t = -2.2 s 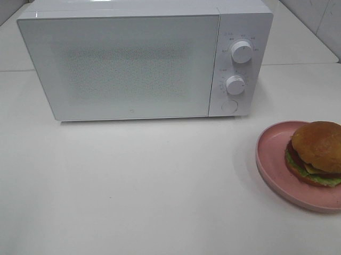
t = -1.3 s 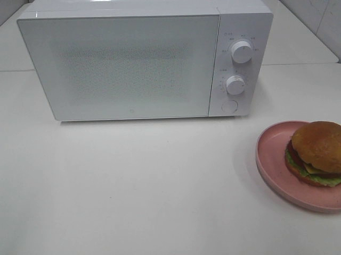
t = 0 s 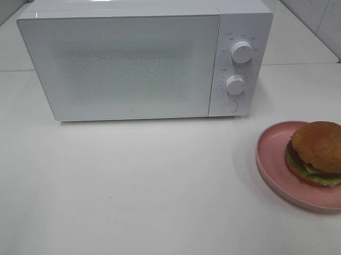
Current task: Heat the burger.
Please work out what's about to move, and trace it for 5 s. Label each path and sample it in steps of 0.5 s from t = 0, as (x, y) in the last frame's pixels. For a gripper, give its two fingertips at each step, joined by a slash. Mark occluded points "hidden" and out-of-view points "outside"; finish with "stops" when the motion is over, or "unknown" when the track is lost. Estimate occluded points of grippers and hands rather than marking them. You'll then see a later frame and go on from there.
right gripper: outside outside outside (302, 116)/(305, 114) (233, 140)/(237, 137) (219, 141)/(223, 138) (217, 122)/(219, 119) (215, 106)/(216, 103) (200, 101)/(201, 98) (216, 103)/(216, 100) (229, 107)/(230, 104)

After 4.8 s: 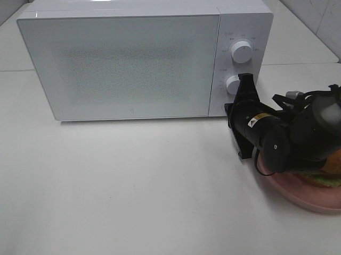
white microwave door: (126, 68) (126, 68) (125, 70) (124, 78) (96, 107) (66, 126) (63, 126) stops
pink plate: (312, 166) (321, 169) stops
burger: (319, 155) (327, 156) stops
right gripper: (225, 108)/(226, 105) (234, 106)/(235, 103) (227, 106)/(227, 103) (224, 107)/(224, 104) (223, 108)/(223, 105) (204, 99)/(205, 96) (206, 112)/(208, 109) (214, 118)/(217, 115) (222, 106)/(225, 102) (247, 108)/(251, 106) (260, 134)/(278, 129)

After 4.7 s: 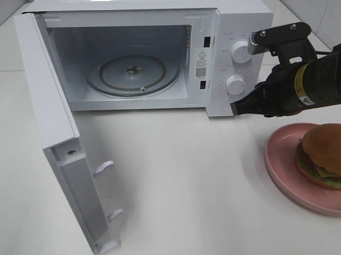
pink plate: (321, 169) (321, 169) (321, 169) (322, 169) (320, 163) (320, 159) (326, 160) (311, 163) (260, 162) (204, 157) (172, 151)
burger: (327, 156) (327, 156) (327, 156) (327, 156) (325, 148) (324, 141) (330, 145) (316, 143) (261, 135) (197, 128) (160, 123)
right gripper: (264, 116)/(275, 115) (257, 145)/(280, 138) (249, 175)/(285, 162) (251, 184)/(282, 170) (260, 181)/(279, 171) (272, 177)/(279, 171) (284, 181)/(289, 175) (288, 193)/(291, 187) (266, 199)/(268, 192) (235, 190)/(236, 182) (210, 178)/(212, 171)

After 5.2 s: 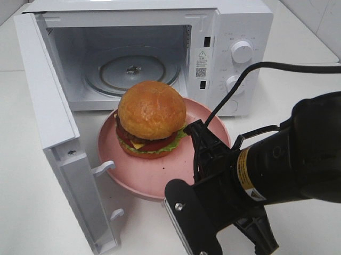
pink plate: (164, 148) (151, 119) (137, 90) (137, 84) (137, 78) (138, 75) stops
burger: (151, 120) (140, 94) (129, 67) (132, 62) (134, 57) (137, 56) (140, 56) stops
right gripper: (202, 173)/(205, 166) (184, 142)/(186, 135) (166, 110)/(168, 105) (160, 104)/(161, 98) (153, 97)/(155, 92) (149, 96)/(152, 90) (147, 98)/(152, 92) (139, 103)/(160, 91) (136, 108)/(168, 93) (148, 112)/(182, 98) (183, 115)/(221, 99)

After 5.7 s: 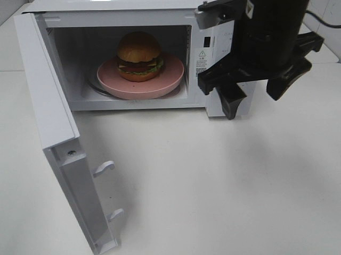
white microwave door: (62, 126) (62, 126) (62, 126) (62, 126) (62, 126) (62, 126) (62, 126) (62, 126) (62, 126) (62, 126) (71, 121)
right gripper: (231, 118)/(275, 99) (319, 122)/(330, 104) outside outside outside outside outside outside outside outside outside

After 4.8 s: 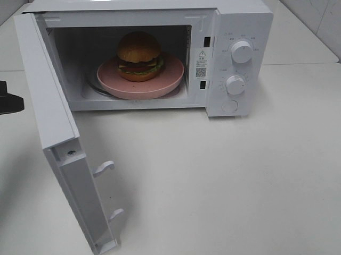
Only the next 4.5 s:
white microwave door: (62, 126) (99, 106) (126, 71) stops
left gripper: (23, 108)/(22, 99) (60, 99)/(59, 85) (99, 88)/(101, 74) (153, 83)/(155, 72) (195, 78)/(196, 69) (209, 79)/(212, 69) (193, 94)/(193, 78) (141, 117)/(143, 93) (67, 143)/(78, 127) (17, 173)/(23, 161)

